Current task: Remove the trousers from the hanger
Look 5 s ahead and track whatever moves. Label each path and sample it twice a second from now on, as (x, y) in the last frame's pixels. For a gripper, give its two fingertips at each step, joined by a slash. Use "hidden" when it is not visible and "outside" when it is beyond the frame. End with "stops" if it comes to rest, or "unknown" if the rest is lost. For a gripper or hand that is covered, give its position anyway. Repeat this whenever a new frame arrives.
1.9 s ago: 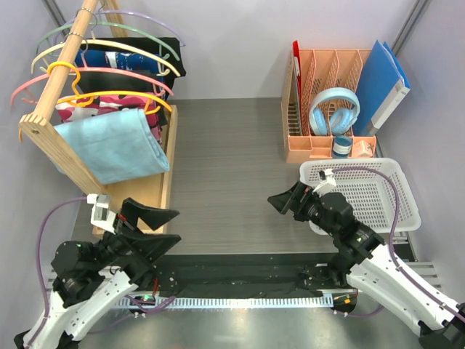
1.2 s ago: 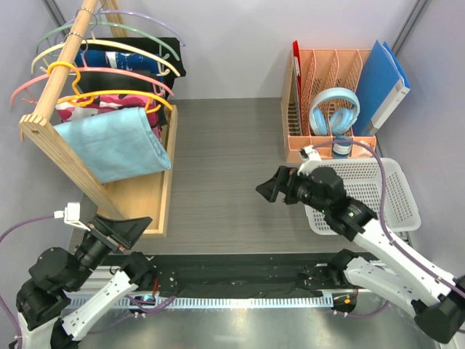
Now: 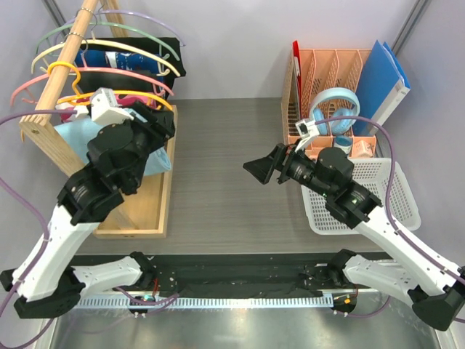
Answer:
light blue trousers: (116, 146) (114, 145) (115, 146) (94, 136) (88, 120) (91, 127) (97, 132) (95, 123) (103, 139) (120, 160) (123, 175)
orange-yellow plastic hanger: (94, 103) (92, 103) (93, 103) (78, 87) (80, 72) (81, 77) (85, 79) (92, 67) (90, 95) (102, 122) (111, 142)
robot's left gripper: (154, 121)/(170, 111) (145, 96)/(162, 84) (120, 97)/(136, 83) (120, 92)/(126, 88) (117, 89)/(118, 88) (114, 90)/(115, 89) (112, 84)/(113, 84) (118, 77)/(118, 76) (102, 97)/(103, 96) (114, 128)/(115, 127) (122, 149)/(123, 149)
robot's right gripper: (245, 164)/(263, 159) (259, 173)/(276, 168) (261, 178)/(278, 174) (265, 180)/(282, 176) (267, 182)/(283, 180) (267, 183)/(284, 181) (266, 183)/(283, 181) (264, 183)/(281, 182) (265, 189)/(282, 187) (263, 198)/(281, 194) (261, 202)/(279, 197)

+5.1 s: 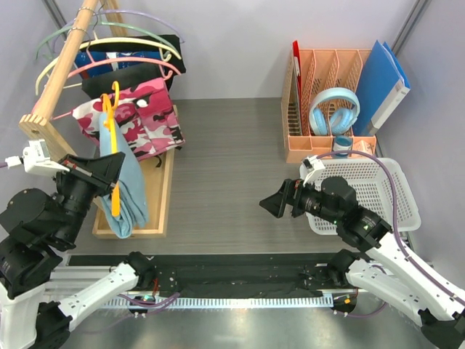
light blue trousers: (123, 177) (120, 182) (137, 159) (159, 201) (187, 228) (200, 193) (215, 172) (219, 167) (235, 158) (235, 173) (236, 176)
orange-yellow plastic hanger: (113, 145) (93, 158) (115, 137) (141, 171) (185, 196) (200, 162) (214, 136) (220, 134) (227, 137) (230, 156) (233, 163)
robot's left gripper: (123, 152)/(124, 152) (101, 168)/(101, 168) (117, 148)/(117, 148) (115, 191)/(115, 191) (172, 213)/(172, 214) (191, 170)/(192, 170) (209, 144)/(209, 144) (216, 144)/(216, 144) (222, 152)/(229, 151) (228, 158)/(235, 159) (213, 167)/(220, 169)
robot's right gripper: (261, 202)/(279, 197) (260, 204)/(278, 198) (260, 204)/(278, 199) (260, 213)/(275, 199) (249, 197)/(257, 176) (242, 154)/(252, 156) (229, 123)/(233, 135) (218, 123)/(220, 132) (217, 132)/(218, 133) (221, 154)/(221, 154) (225, 162)/(226, 163)

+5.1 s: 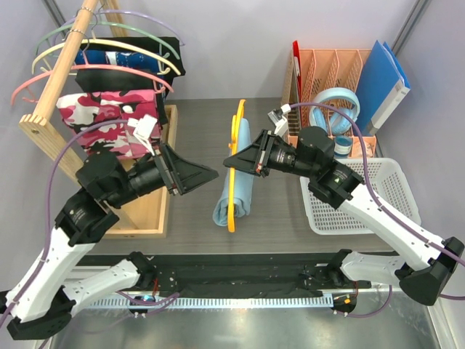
light blue trousers: (236, 176) (235, 176) (229, 176) (220, 181) (221, 143) (223, 131) (242, 138) (231, 134) stops
orange-yellow plastic hanger: (234, 164) (233, 164) (232, 160) (228, 155) (224, 109) (227, 84) (235, 86) (233, 85) (233, 85) (231, 89) (229, 97)
robot's left gripper: (214, 169)/(220, 171) (235, 176)/(241, 175) (246, 175)/(246, 175) (241, 160)/(242, 160) (238, 106)/(239, 105) (246, 82)/(246, 81) (249, 83)/(249, 82) (249, 81)/(249, 80) (249, 82)/(249, 81) (250, 81)/(250, 80) (242, 94)/(242, 93)
robot's right gripper: (225, 163)/(226, 163) (224, 162)/(225, 162) (223, 159)/(224, 160) (254, 145)/(269, 146) (255, 162)/(275, 150) (246, 150)/(262, 133) (248, 137)/(261, 126) (240, 135)/(250, 126) (239, 129)/(247, 123) (235, 121)/(240, 118) (244, 122)/(246, 121)

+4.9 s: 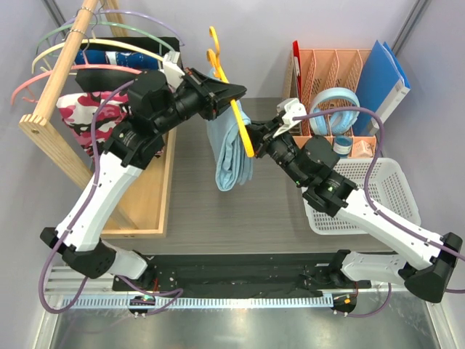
light blue trousers: (230, 136) (231, 142) (229, 136) (226, 121) (239, 108) (302, 99) (312, 138) (268, 143) (300, 139) (347, 158) (341, 185)
orange-yellow plastic hanger: (230, 94) (226, 122) (212, 132) (200, 133) (198, 134) (199, 145) (194, 150) (183, 157) (177, 158) stops
robot's left gripper: (244, 90)/(244, 89) (239, 118)/(240, 117) (226, 138)/(226, 137) (216, 148)/(216, 147) (215, 151)/(215, 151) (215, 155)/(215, 155) (210, 165)/(210, 165) (197, 177)/(198, 177) stops
robot's right gripper: (241, 122)/(244, 120) (250, 120)/(253, 120) (256, 108)/(258, 108) (249, 84)/(251, 85) (258, 65)/(261, 66) (350, 51)/(352, 52) (323, 102)/(325, 103) (281, 113)/(283, 113) (318, 108)/(320, 109) (392, 140)/(395, 142) (366, 156)/(369, 158)

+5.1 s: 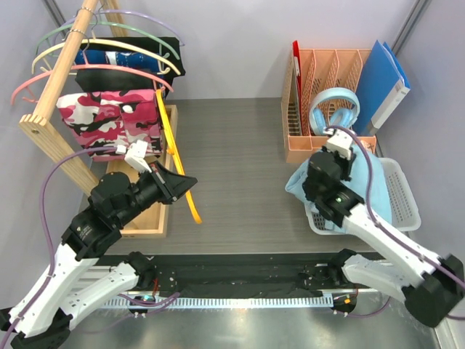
orange-yellow plastic hanger: (177, 156) (174, 158) (175, 160) (175, 163) (175, 165) (174, 165) (177, 165) (197, 166) (220, 170) (186, 171) (117, 130)
robot's left gripper: (195, 178)/(195, 178) (193, 181)/(193, 181) (193, 181)/(194, 181) (194, 177)/(194, 176) (193, 177)/(193, 177) (192, 177)/(192, 177) (189, 181)/(192, 178) (180, 189)/(190, 186) (177, 206)/(183, 217) (169, 227)/(172, 245) (163, 235)/(164, 253)
robot's right gripper: (354, 154)/(357, 155) (340, 154)/(343, 156) (336, 145)/(363, 155) (242, 198)/(264, 187) (198, 231)/(213, 213) (195, 214)/(205, 206) (197, 213)/(201, 210) (213, 209)/(217, 206) (252, 219)/(255, 216) (225, 212)/(227, 208) (173, 163)/(175, 159)

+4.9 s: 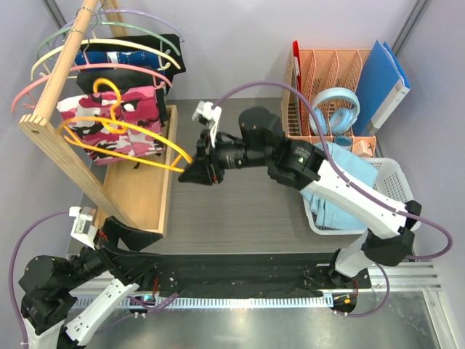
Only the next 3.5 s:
orange-yellow plastic hanger: (122, 135) (95, 106) (84, 113) (81, 120) (80, 121) (84, 116) (81, 124) (86, 117)
robot's left gripper: (162, 235)/(163, 253) (162, 236)/(163, 255) (162, 237)/(163, 256) (166, 237)/(166, 256) (171, 237)/(171, 254) (179, 236)/(180, 249) (199, 228)/(200, 235) (214, 224)/(211, 228)
robot's right gripper: (180, 176)/(182, 172) (155, 145)/(157, 141) (145, 149)/(146, 146) (143, 155)/(144, 152) (140, 157)/(141, 155) (152, 170)/(161, 159) (234, 176)/(256, 168) (259, 212)/(274, 209)

